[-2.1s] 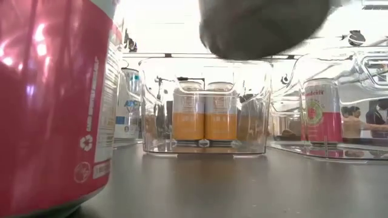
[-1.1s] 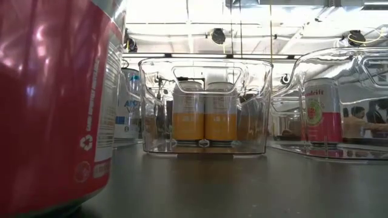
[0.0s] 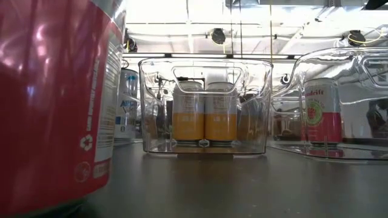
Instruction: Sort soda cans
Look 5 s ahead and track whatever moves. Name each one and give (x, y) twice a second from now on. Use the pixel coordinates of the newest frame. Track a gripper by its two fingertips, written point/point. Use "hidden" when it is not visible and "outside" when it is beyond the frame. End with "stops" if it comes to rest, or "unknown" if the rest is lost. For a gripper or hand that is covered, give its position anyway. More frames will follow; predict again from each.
robot's left gripper: (93, 80)/(109, 77) (106, 80)/(122, 78) (102, 85)/(118, 83) (102, 86)/(119, 84) (102, 86)/(119, 84) (99, 90)/(118, 87) (98, 86)/(116, 80) (91, 78)/(109, 69) (85, 71)/(101, 56) (85, 45)/(97, 19) (70, 29)/outside
robot's right gripper: outside/(371, 7) outside/(372, 7) outside/(373, 6) outside/(373, 7) outside/(373, 7) outside/(373, 7) outside/(373, 6) outside/(373, 6) outside/(372, 5) outside outside

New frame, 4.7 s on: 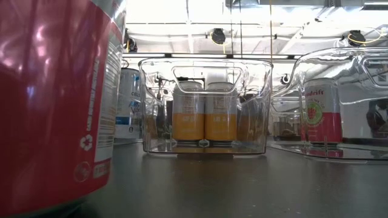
pink Spindrift can: (53, 97) (53, 97) (53, 97) (53, 97) (56, 96) (64, 93) (97, 40) (196, 4) (276, 3) (309, 33) (306, 65)
robot's left gripper: (81, 39)/(91, 8) (50, 30)/outside (20, 23)/outside (25, 17)/outside (18, 7)/outside (14, 3)/outside (14, 1)/outside outside outside outside (108, 2)/outside
robot's right gripper: outside outside outside outside outside outside/(120, 48) outside/(110, 28) outside outside (301, 10)/(307, 28) (285, 69)/(289, 77)

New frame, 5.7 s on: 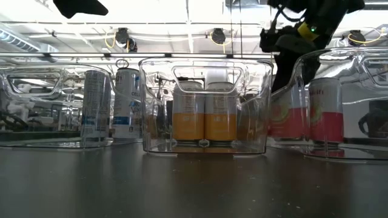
robot's left gripper: (109, 2)/outside outside (110, 0)/outside (110, 0)/outside (110, 0)/outside (110, 0)/outside outside outside outside outside (137, 11)/(135, 8)
robot's right gripper: (273, 99)/(277, 103) (268, 104)/(274, 107) (269, 102)/(272, 103) (261, 76)/(263, 79) (261, 45)/(261, 53) (277, 39)/(276, 41) (284, 35)/(283, 38) (292, 28)/(291, 33) (297, 25)/(295, 30) (277, 27)/(276, 31) (277, 45)/(275, 49)

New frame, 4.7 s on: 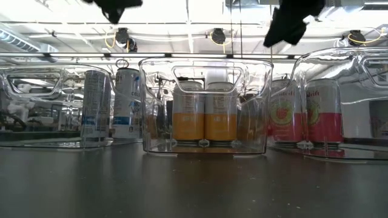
robot's left gripper: outside (122, 10)/(120, 6) (101, 32)/(99, 29) (97, 41)/(95, 38) stops
robot's right gripper: (268, 40)/(267, 43) (284, 34)/(283, 38) (291, 34)/(290, 38) (290, 36)/(289, 40) (288, 29)/(286, 33) (298, 33)/(295, 37) (301, 66)/(299, 69) (308, 64)/(305, 67) stops

